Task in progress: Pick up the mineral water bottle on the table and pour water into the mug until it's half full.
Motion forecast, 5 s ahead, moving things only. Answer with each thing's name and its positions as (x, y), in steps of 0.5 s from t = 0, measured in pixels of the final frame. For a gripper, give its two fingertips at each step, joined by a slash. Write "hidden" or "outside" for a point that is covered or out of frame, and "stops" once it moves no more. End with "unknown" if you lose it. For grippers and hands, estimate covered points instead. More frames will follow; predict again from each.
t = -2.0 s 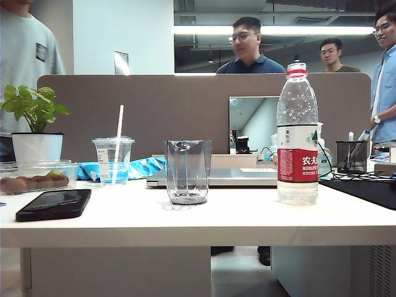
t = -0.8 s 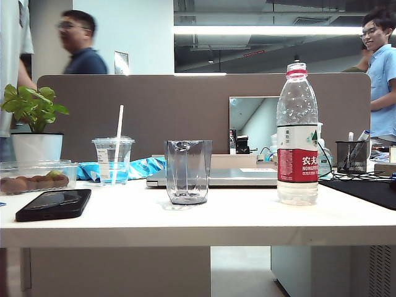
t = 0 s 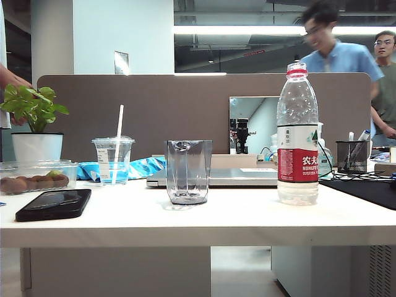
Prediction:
clear mineral water bottle with red label: (298, 135) (298, 135) (298, 135) (298, 135) (298, 135) (298, 135) (291, 135) (289, 135) (288, 134) (287, 127) (281, 117)
robot's left gripper: outside outside (81, 32)/(81, 32) (84, 53)/(84, 53) (65, 62)/(65, 62) (66, 57)/(66, 57) (66, 57)/(66, 57) (70, 55)/(70, 55) stops
robot's right gripper: outside outside (392, 25)/outside (369, 74)/(388, 76) (322, 110)/(368, 113) (290, 128)/(330, 130) (275, 139)/(312, 141) (265, 152)/(301, 153) (271, 151)/(290, 152) (277, 144)/(294, 136) (274, 136)/(285, 121)

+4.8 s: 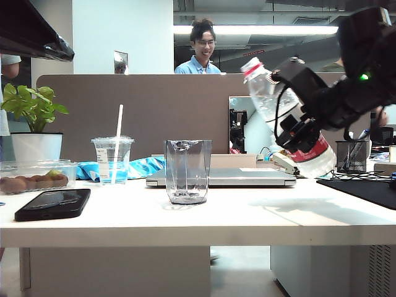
clear mineral water bottle with red label: (287, 118) (273, 116) (261, 119) (261, 126) (260, 119) (259, 116) (259, 116) (259, 115) (259, 113) (259, 108) (259, 108)
robot's right gripper: (280, 141)/(293, 128) (263, 131)/(270, 114) (265, 140)/(268, 122) (268, 146)/(267, 126) (269, 133)/(267, 114) (269, 131)/(265, 112) (270, 130)/(264, 111) (270, 127)/(263, 108) (270, 124)/(264, 105) (269, 120)/(263, 101) (269, 120)/(263, 101)

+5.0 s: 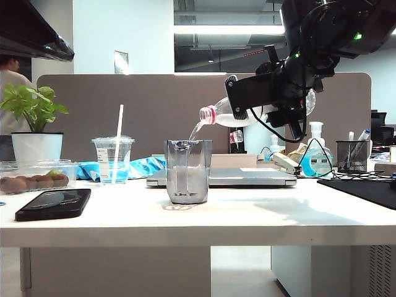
clear mineral water bottle with red label: (259, 108) (259, 109) (255, 108) (244, 103) (254, 110) (257, 125) (258, 134) stops
robot's left gripper: (70, 56)/(70, 56) (70, 56)/(70, 56) (70, 56)/(70, 56) (70, 56)/(70, 56) (70, 56)/(70, 56) (70, 56)/(70, 56) (70, 56)/(70, 56) (65, 58)/(65, 58) (59, 51)/(59, 51) stops
robot's right gripper: (269, 120)/(263, 101) (269, 120)/(263, 101) (268, 120)/(263, 100) (246, 125)/(256, 109) (240, 134)/(258, 130) (241, 148)/(260, 148) (235, 152)/(266, 151) (241, 144)/(279, 144) (315, 63)/(316, 63) (346, 62)/(346, 62) (392, 41)/(393, 41)

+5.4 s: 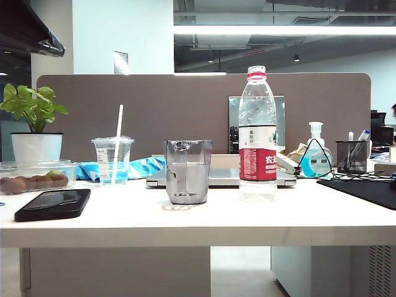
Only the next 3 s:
robot's left gripper: (60, 51)/(60, 51) (60, 51)/(60, 51) (59, 51)/(59, 51) outside outside outside outside

